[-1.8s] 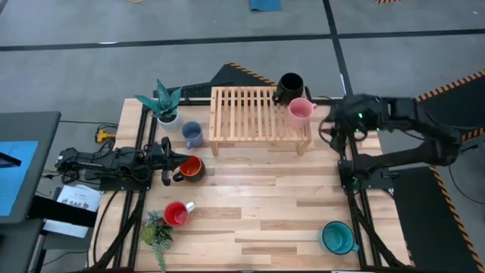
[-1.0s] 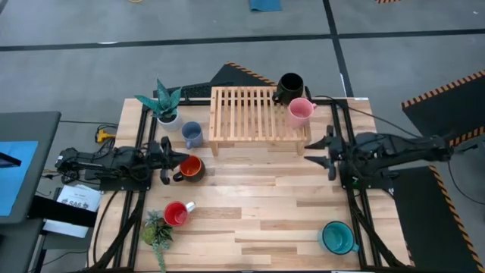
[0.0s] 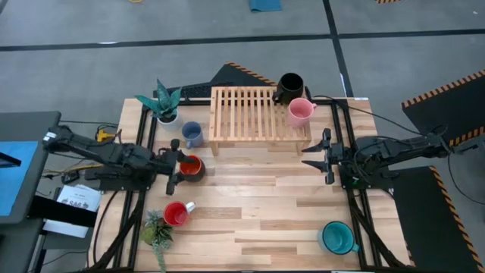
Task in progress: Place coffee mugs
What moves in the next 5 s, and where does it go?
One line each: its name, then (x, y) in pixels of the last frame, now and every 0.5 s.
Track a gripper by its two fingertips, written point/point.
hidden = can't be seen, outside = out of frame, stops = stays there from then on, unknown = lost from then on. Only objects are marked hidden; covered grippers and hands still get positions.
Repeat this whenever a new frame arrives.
black mug with orange interior: (191, 169) (191, 169) (191, 169) (191, 169) (189, 169) (190, 163) (201, 143) (239, 115) (253, 105) (254, 102) (257, 99)
robot's left gripper: (199, 162)/(198, 174) (189, 175)/(190, 186) (193, 178)/(193, 189) (193, 173)/(193, 185) (190, 169)/(190, 179) (187, 178)/(187, 178) (199, 151)/(199, 151) (243, 123)/(243, 123) (253, 112)/(253, 113) (254, 109)/(253, 110) (258, 104)/(258, 106)

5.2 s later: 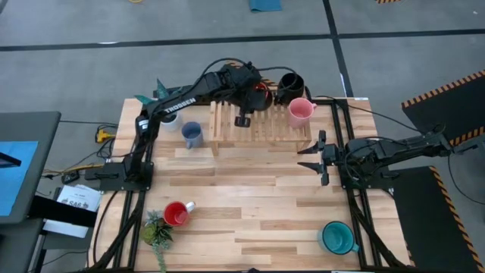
robot's left gripper: (258, 104)/(258, 106) (257, 103)/(257, 105) (257, 103)/(257, 105) (258, 98)/(257, 105) (259, 94)/(258, 101) (257, 92)/(256, 99) (258, 86)/(257, 93) (243, 91)/(244, 100) (229, 120)/(229, 129) (214, 154)/(212, 163) (199, 145)/(200, 152)

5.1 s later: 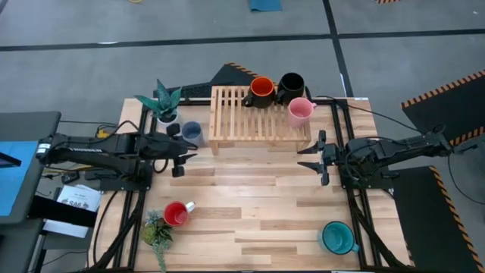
blue mug: (192, 134) (192, 134) (192, 134) (192, 134) (188, 133) (186, 133) (188, 129) (196, 127) (224, 132) (252, 128) (260, 121)
robot's left gripper: (196, 145)/(197, 152) (191, 141)/(192, 147) (195, 134)/(196, 141) (195, 137)/(196, 143) (189, 140)/(190, 140) (191, 137)/(191, 137) (186, 131)/(186, 131) (190, 126)/(190, 126) (225, 142)/(225, 142) (254, 135)/(254, 135) (259, 130)/(259, 130)

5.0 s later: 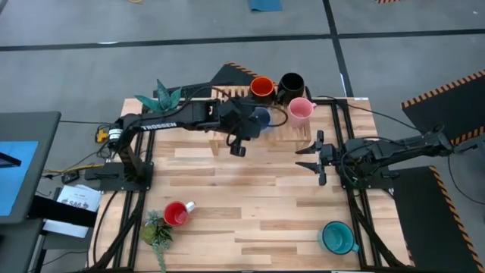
blue mug: (260, 121) (263, 119) (265, 119) (265, 118) (265, 118) (265, 118) (265, 118) (266, 116) stops
robot's left gripper: (259, 130)/(259, 130) (262, 128)/(262, 128) (264, 123)/(263, 126) (267, 113)/(265, 122) (266, 116)/(265, 127) (264, 137)/(263, 145) (259, 137)/(259, 137) (259, 130)/(259, 130) (257, 125)/(257, 125) (233, 152)/(233, 152) (212, 155)/(212, 155)

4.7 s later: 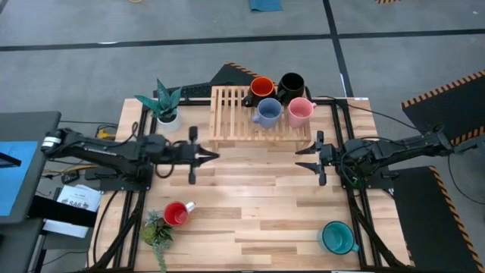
teal mug: (337, 238) (337, 238) (337, 238) (337, 238) (337, 238) (337, 238) (337, 238) (337, 238) (323, 222) (294, 201) (260, 179)
robot's left gripper: (220, 154)/(220, 154) (212, 156)/(212, 156) (213, 156)/(213, 156) (213, 157)/(213, 157) (213, 157)/(213, 157) (213, 157)/(213, 157) (213, 157)/(213, 157) (213, 155)/(213, 155) (211, 143)/(211, 143) (207, 138)/(207, 138) (200, 140)/(200, 140)
robot's right gripper: (296, 163)/(295, 153) (296, 163)/(295, 153) (294, 164)/(294, 155) (292, 175)/(290, 166) (319, 215)/(321, 209) (330, 231)/(332, 223) (333, 230)/(333, 221) (333, 228)/(333, 219) (321, 214)/(321, 212) (283, 192)/(282, 191) (242, 146)/(242, 144)

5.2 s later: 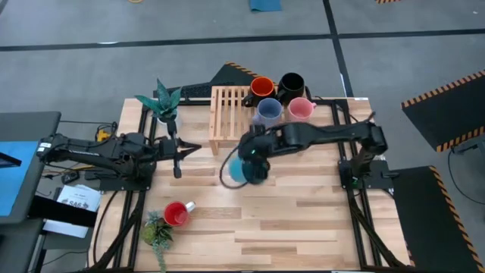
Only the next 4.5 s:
teal mug: (247, 170) (246, 174) (245, 179) (245, 182) (245, 182) (245, 182) (245, 182) (244, 182) (240, 182) (226, 185)
robot's left gripper: (201, 145)/(201, 145) (208, 147)/(208, 147) (211, 147)/(211, 147) (211, 147)/(211, 147) (210, 146)/(211, 150) (220, 149)/(221, 163) (234, 158)/(236, 170) (233, 165)/(237, 176) (232, 168)/(235, 178) (228, 167)/(228, 168)
robot's right gripper: (246, 157)/(246, 155) (248, 174)/(248, 173) (242, 173)/(242, 169) (241, 175)/(241, 170) (245, 174)/(245, 162) (265, 178)/(266, 165) (280, 161)/(287, 149) (283, 153)/(291, 142) stops

